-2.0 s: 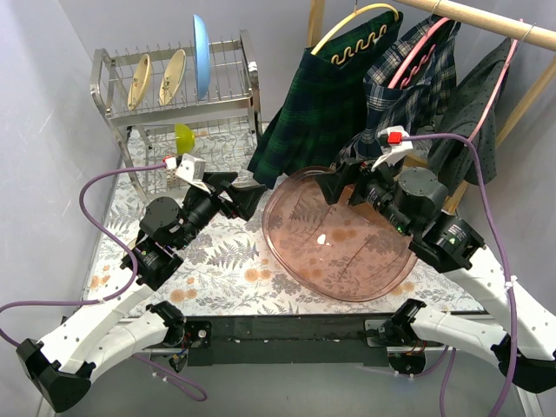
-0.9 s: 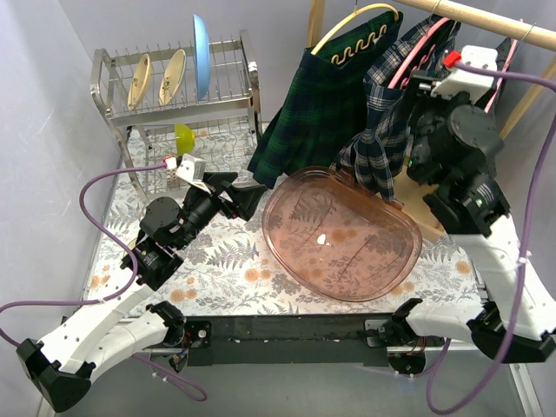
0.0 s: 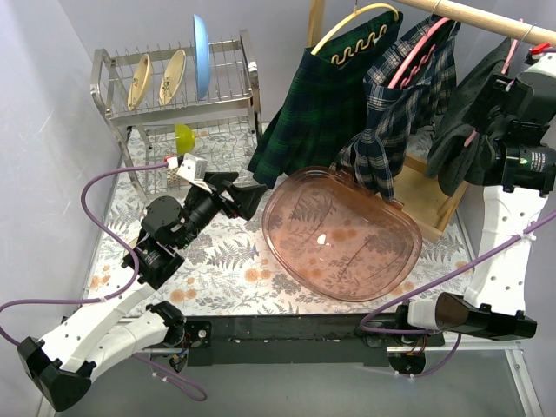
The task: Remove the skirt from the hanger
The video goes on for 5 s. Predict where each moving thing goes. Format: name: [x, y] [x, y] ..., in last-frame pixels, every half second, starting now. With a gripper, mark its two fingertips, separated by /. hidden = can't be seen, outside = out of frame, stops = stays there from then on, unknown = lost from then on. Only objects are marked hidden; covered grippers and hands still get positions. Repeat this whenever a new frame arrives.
grey dotted skirt: [469, 123] [465, 123] [468, 126] [466, 120] [458, 108] [461, 105] [457, 136] [453, 115] [394, 116] [355, 133] [338, 149]
plain pink hanger: [492, 89] [492, 85] [493, 87] [490, 83] [488, 72] [494, 70] [488, 101] [492, 95] [433, 95] [372, 119] [357, 130]
robot's left gripper: [239, 173]/[265, 183] [241, 174]/[267, 185] [240, 174]/[266, 185] [240, 174]/[266, 185] [240, 174]/[266, 185] [239, 174]/[265, 185] [236, 173]/[263, 184] [234, 172]/[260, 184] [235, 172]/[261, 186] [276, 163]/[295, 183] [337, 190]/[359, 219]
robot's right gripper: [477, 104]/[505, 114] [471, 104]/[489, 111] [475, 98]/[496, 106] [480, 99]/[488, 102] [487, 93]/[488, 93] [492, 92]/[493, 93] [485, 125]/[486, 125] [483, 143]/[484, 144] [437, 125]/[437, 125] [392, 145]/[393, 145] [386, 164]/[386, 163]

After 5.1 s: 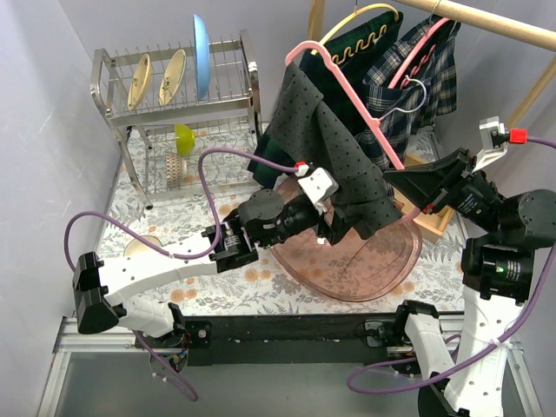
grey dotted skirt: [332, 154] [327, 157] [320, 172] [290, 166] [192, 196] [248, 216] [309, 236] [324, 238] [331, 232] stops
plain pink hanger: [354, 131] [354, 133] [357, 137] [374, 123] [392, 99] [410, 87] [428, 77] [426, 80] [424, 83] [470, 88] [494, 130]
robot's left gripper: [343, 189]/[362, 212] [335, 207]/[335, 207] [297, 213]/[297, 213] [212, 158]/[212, 158] [175, 134]/[175, 134] [313, 144]/[313, 144] [328, 173]/[328, 173] [351, 216]/[351, 216] [340, 202]/[355, 211] [319, 186]/[346, 207] [275, 185]/[306, 205]
robot's right gripper: [385, 168]/[385, 168] [387, 167]/[387, 167] [385, 168]/[385, 168] [397, 160]/[397, 160] [412, 142]/[413, 142] [430, 123]/[430, 122] [440, 120]/[440, 120] [434, 127]/[435, 127] [432, 132]/[433, 132] [468, 132]/[469, 132] [487, 169]/[488, 169]

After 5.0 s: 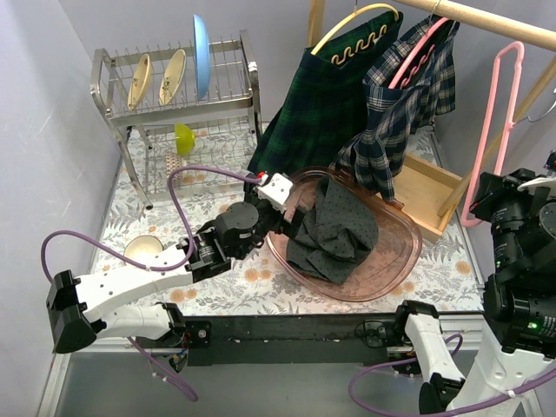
plain pink hanger: [495, 133] [467, 128] [466, 99] [478, 89] [481, 85] [475, 94] [484, 82] [492, 70] [495, 75] [495, 88] [495, 89]
robot's left gripper: [275, 187]/[305, 206] [266, 185]/[299, 202] [269, 187]/[301, 205] [273, 190]/[305, 210] [274, 191]/[306, 211] [272, 192]/[304, 211] [276, 195]/[307, 215] [280, 198]/[310, 218] [283, 201]/[312, 222] [273, 194]/[305, 214] [257, 189]/[292, 206]
robot's right gripper: [487, 170]/[488, 171] [465, 151]/[465, 151] [466, 119]/[467, 119] [474, 109]/[475, 109] [475, 104]/[476, 105] [469, 114]/[470, 114] [483, 103]/[484, 104] [482, 93]/[482, 94] [477, 93]/[490, 98] [469, 119]/[509, 133] [427, 108]/[456, 112]

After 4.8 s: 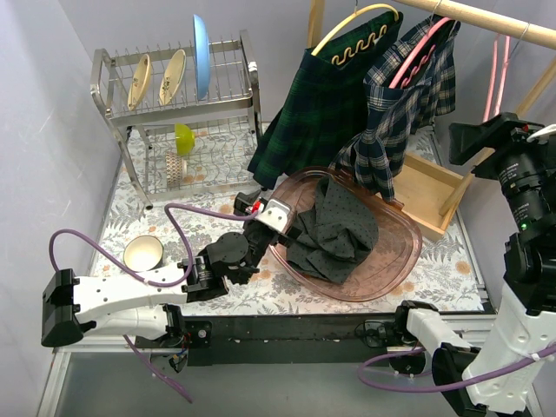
navy plaid skirt: [399, 110] [399, 110] [399, 110] [397, 112] [400, 108] [398, 118] [394, 140] [394, 158] [400, 165] [409, 168] [403, 169]
pink hanger with wavy bar: [418, 59] [418, 59] [418, 58] [415, 54] [415, 48] [415, 52] [419, 69] [424, 80] [435, 82] [448, 88] [444, 90]
robot's left gripper: [262, 191]/[296, 210] [253, 187]/[289, 203] [255, 190]/[291, 206] [259, 192]/[294, 209] [259, 193]/[293, 210] [259, 194]/[294, 211] [260, 194]/[294, 212] [276, 162]/[312, 184] [365, 178]/[400, 211] [389, 191]/[422, 222] [390, 208]/[390, 208]
robot's right gripper: [452, 119]/[489, 126] [401, 91]/[422, 99] [400, 66]/[421, 77] [392, 64]/[399, 68] [398, 63]/[399, 63] [400, 58]/[401, 59] [400, 84]/[401, 84] [411, 98]/[411, 99] [420, 95]/[420, 96] [432, 100]/[432, 101] [431, 95]/[431, 95]

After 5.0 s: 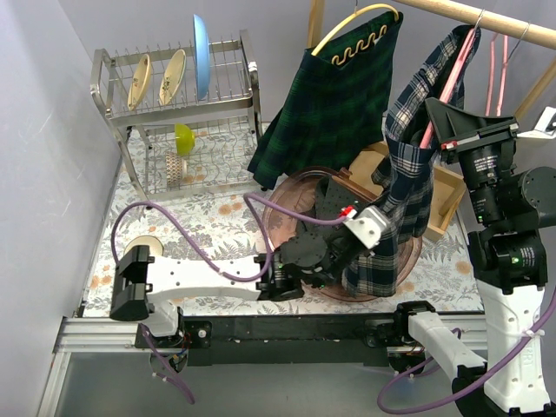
navy plaid skirt: [406, 170] [359, 153] [347, 177] [338, 175] [338, 155] [345, 139] [313, 186] [306, 220] [327, 215] [319, 232] [318, 240]
pink hanger with wavy bar: [447, 90] [416, 80] [406, 95] [407, 104] [441, 101] [452, 95] [387, 138] [418, 117] [476, 119] [464, 120] [428, 125]
robot's left gripper: [393, 209]/[393, 209] [329, 192]/[329, 192] [311, 195]/[311, 195] [298, 195]/[298, 195] [273, 189]/[273, 189] [274, 166]/[274, 166] [290, 160]/[290, 160] [298, 142]/[298, 142] [348, 130]/[348, 130] [316, 163]/[316, 163] [326, 201]/[326, 201]
robot's right gripper: [432, 96]/[432, 97] [421, 79]/[421, 80] [411, 89]/[410, 90] [419, 91]/[418, 92] [447, 70]/[446, 72] [471, 81]/[469, 82] [393, 141]/[392, 142] [401, 151]/[400, 151] [462, 139]/[462, 139] [439, 135]/[440, 135] [403, 135]/[404, 136]

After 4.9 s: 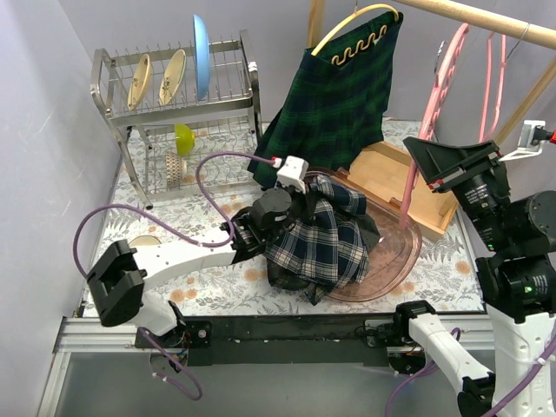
navy plaid skirt: [317, 240] [321, 243] [325, 244] [330, 242] [334, 238] [335, 236] [335, 237] stops
pink hanger with wavy bar: [430, 124] [422, 126] [417, 127] [417, 127] [417, 128] [416, 129] [418, 129] [416, 131] [412, 128] [407, 106] [418, 81]
robot's left gripper: [321, 193]/[321, 193] [325, 217]/[343, 224] [301, 198]/[329, 209] [293, 245]/[302, 249] [312, 240]/[312, 240] [303, 224]/[327, 229] [350, 185]/[359, 188] [337, 236]/[343, 238] [331, 218]/[355, 225] [308, 179]/[338, 193] [257, 192]/[288, 207]
robot's right gripper: [407, 135]/[408, 135] [396, 134]/[397, 135] [396, 135]/[396, 135] [396, 134]/[396, 134] [395, 136]/[395, 136] [395, 136]/[396, 136] [397, 137]/[397, 137] [395, 136]/[396, 136] [389, 130]/[390, 131] [382, 94]/[382, 95] [397, 68]/[397, 69]

